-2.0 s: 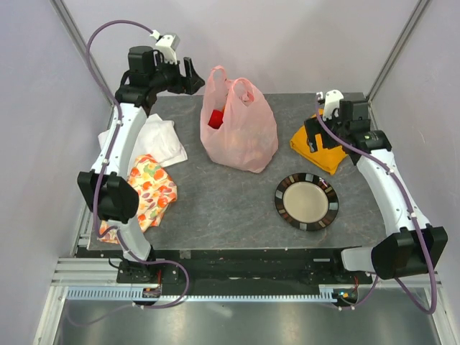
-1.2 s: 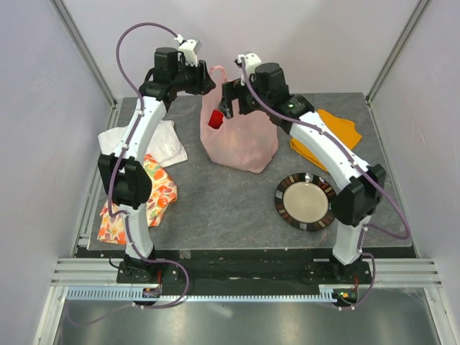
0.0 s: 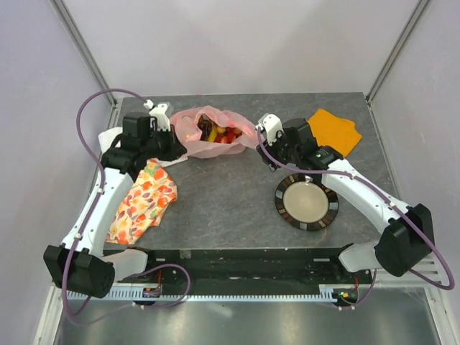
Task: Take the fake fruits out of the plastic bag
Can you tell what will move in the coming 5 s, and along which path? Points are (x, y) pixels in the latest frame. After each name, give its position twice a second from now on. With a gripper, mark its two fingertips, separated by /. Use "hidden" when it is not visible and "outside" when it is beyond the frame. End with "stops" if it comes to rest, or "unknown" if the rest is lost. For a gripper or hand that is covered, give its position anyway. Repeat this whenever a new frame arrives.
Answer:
pink plastic bag: (214, 133) (215, 135) (215, 138) (216, 141) (215, 140) (215, 139) (214, 137) (215, 138) (217, 139) (219, 140) (223, 150)
yellow banana: (212, 134) (213, 136) (215, 138) (216, 140) (215, 142) (214, 143) (213, 144) (217, 143) (221, 142) (222, 141) (222, 147)
dark purple grape bunch: (205, 127) (206, 129) (207, 131) (208, 133) hidden hidden hidden hidden (211, 135) (211, 136) (212, 142)
red-yellow lychee bunch: (228, 135) (228, 136) (229, 140) (229, 145) (229, 145) (230, 146) (230, 146) (231, 140) (234, 132) (241, 157) (245, 167)
robot's left gripper: (186, 149)/(186, 149) (185, 147)/(185, 147) (184, 143)/(184, 143) (183, 152)/(183, 152) (177, 164)/(177, 164) (178, 160)/(178, 160) (179, 160)/(179, 160) (178, 160)/(178, 160) (181, 160)/(181, 160) (184, 157)/(184, 157) (182, 161)/(182, 161)
robot's right gripper: (263, 160)/(275, 148) (228, 101)/(237, 90) (231, 163)/(235, 159) (246, 172)/(249, 166) (223, 139)/(230, 130) (218, 140)/(227, 127) (223, 140)/(231, 128) (229, 135)/(234, 128) (232, 125)/(238, 118) (240, 151)/(246, 144) (238, 154)/(245, 145)

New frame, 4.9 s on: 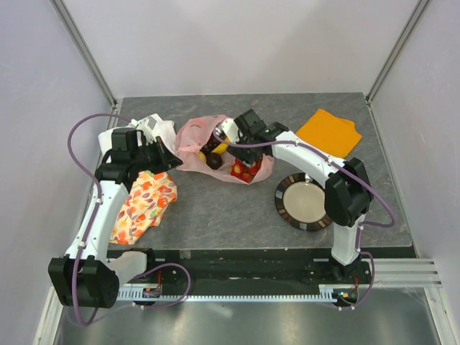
yellow banana: (222, 147) (223, 146) (224, 145) (223, 147) (222, 141) stops
red-yellow lychee bunch: (245, 170) (246, 157) (246, 157) (245, 162) (245, 159) (245, 158) (245, 158) (246, 155) stops
robot's left gripper: (182, 161)/(182, 161) (182, 162)/(182, 162) (181, 162)/(181, 162) (192, 167)/(192, 167) (197, 173)/(197, 173) (198, 173)/(198, 173) (198, 170)/(198, 170) (199, 164)/(199, 164) (199, 167)/(199, 167) (198, 171)/(198, 171) (197, 174)/(197, 174)
robot's right gripper: (244, 163)/(251, 153) (222, 147)/(228, 141) (223, 137)/(236, 132) (225, 145)/(236, 140) (228, 143)/(236, 141) (220, 142)/(230, 141) (223, 141)/(224, 141) (236, 134)/(236, 134) (225, 134)/(239, 132) (219, 149)/(232, 147) (221, 145)/(229, 144)

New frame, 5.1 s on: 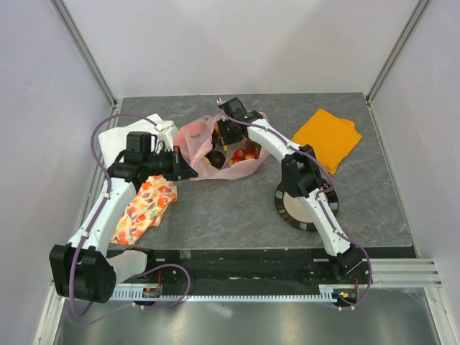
pink plastic bag: (222, 147) (231, 150) (241, 156) (243, 162) stops
yellow banana: (222, 140) (229, 139) (236, 143) (240, 156) (243, 155) (244, 147) (296, 132) (320, 174) (319, 185) (314, 187) (312, 188)
orange fruit: (195, 131) (213, 137) (231, 142) (234, 142) stops
brown kiwi: hidden hidden (242, 133) hidden hidden hidden (250, 141) stops
yellow lemon: (205, 162) (210, 159) (215, 158) (217, 161) stops
dark purple grape bunch: (216, 141) (228, 147) (240, 155) (242, 160) (243, 160) (242, 158) stops
dark round fruit: (216, 160) (224, 161) (231, 163) (235, 168) stops
red-yellow lychee bunch: (244, 154) (248, 164) (251, 175) (252, 180) (251, 182) stops
robot's left gripper: (197, 174)/(197, 174) (199, 165)/(199, 165) (201, 133)/(201, 133) (201, 140)/(201, 140) (201, 143)/(201, 143) (202, 144)/(202, 144) (203, 140)/(203, 140) (202, 139)/(202, 139) (201, 139)/(201, 139) (202, 139)/(202, 139) (208, 145)/(208, 145)
robot's right gripper: (222, 145)/(229, 143) (229, 134)/(235, 132) (253, 155)/(258, 153) (255, 168)/(263, 157) (238, 159)/(243, 147) (236, 150)/(239, 143) (285, 100)/(292, 92) (311, 185)/(315, 178) (306, 179)/(309, 172) (305, 186)/(313, 166) (274, 120)/(287, 99)

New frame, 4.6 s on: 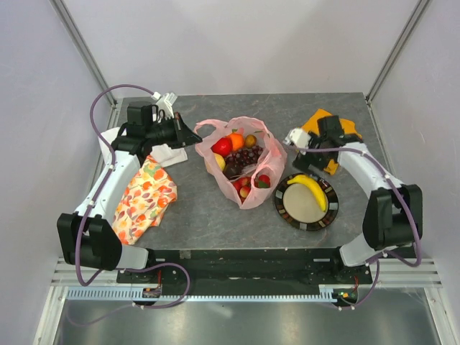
pink plastic bag: (242, 161) (243, 163) (243, 161) (241, 160) (242, 156) (243, 158) (242, 159) (241, 157) (242, 155) (244, 152) (244, 150)
orange fruit: (235, 141) (236, 141) (236, 141) (231, 142) (230, 139) (229, 139) (232, 136) (233, 135) (236, 128) (243, 125) (274, 146)
red-yellow lychee bunch: (251, 184) (251, 184) hidden hidden (251, 175) (251, 175) hidden hidden hidden (253, 171) (252, 172)
robot's left gripper: (202, 139)/(202, 139) (208, 146)/(208, 146) (205, 154)/(205, 154) (205, 155)/(205, 155) (206, 151)/(206, 151) (206, 145)/(206, 145) (205, 146)/(205, 146) (207, 150)/(207, 150) (208, 150)/(208, 150) (209, 142)/(209, 142) (209, 140)/(209, 140)
robot's right gripper: (307, 175)/(317, 155) (250, 132)/(258, 116) (232, 142)/(244, 129) (227, 142)/(239, 132) (238, 137)/(240, 135) (232, 140)/(241, 131) (225, 145)/(240, 135) (223, 143)/(238, 134) (230, 142)/(242, 134) (237, 132)/(245, 120) (296, 181)/(305, 164)

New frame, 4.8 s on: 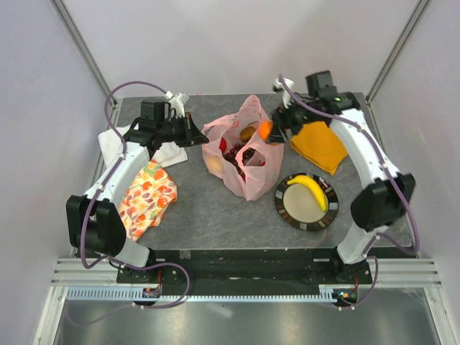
orange fruit: (268, 131) (282, 166) (294, 194) (300, 196) stops
brown kiwi: (247, 134) (247, 134) (247, 134) (247, 134) (247, 134) (245, 133) (242, 132) (242, 128) (248, 121) (326, 176) (331, 187)
robot's right gripper: (267, 141)/(277, 129) (300, 205)/(307, 188) (290, 203)/(295, 184) (287, 184)/(297, 164) (244, 127)/(254, 112) (235, 138)/(246, 126) (237, 138)/(250, 126) (241, 134)/(252, 125) (245, 125)/(254, 115) (319, 176)/(335, 174) (326, 186)/(341, 191)

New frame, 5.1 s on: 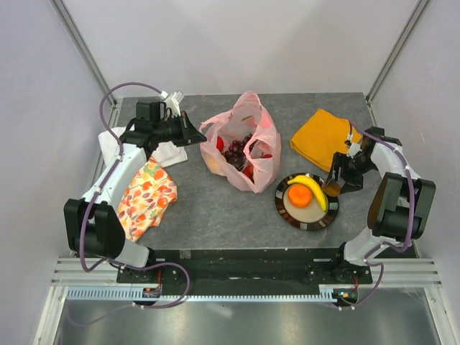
pink plastic bag: (242, 144) (242, 144) (243, 146) (243, 148) (244, 151) (237, 161) (232, 164) (232, 166) (235, 169) (236, 170) (235, 166)
yellow lemon: (215, 165) (215, 165) (216, 164) (217, 162) (218, 161) (216, 161) (216, 163) (221, 159) (236, 162) (242, 166) (242, 166)
red apple: (218, 144) (218, 144) (217, 144) (217, 144) (216, 144) (213, 148) hidden hidden hidden hidden (224, 155)
dark purple grape bunch: (237, 149) (237, 149) (237, 150) (236, 152) (236, 153) (236, 155) (235, 158) (238, 155) hidden (229, 160) (228, 160)
dark round fruit: hidden hidden hidden hidden (233, 167) (232, 167) (232, 168) (234, 168) hidden hidden (232, 176)
red-yellow lychee bunch: (254, 166) (254, 166) (255, 168) (256, 171) (257, 174) (256, 175) (253, 176) (253, 175) (253, 179) stops
robot's left gripper: (206, 138)/(206, 138) (206, 138)/(206, 138) (206, 141)/(206, 141) (203, 150)/(203, 150) (198, 153)/(198, 153) (189, 165)/(189, 165) (184, 179)/(184, 179) (182, 174)/(182, 174) (186, 166)/(186, 166) (187, 164)/(187, 164) (179, 161)/(179, 161)
robot's right gripper: (325, 186)/(339, 192) (320, 185)/(339, 195) (298, 115)/(315, 116) (230, 136)/(238, 131) (249, 168)/(263, 158) (218, 165)/(230, 153) (207, 165)/(221, 153) (211, 164)/(221, 154) (234, 158)/(245, 144) (235, 176)/(246, 160) (244, 176)/(258, 163)

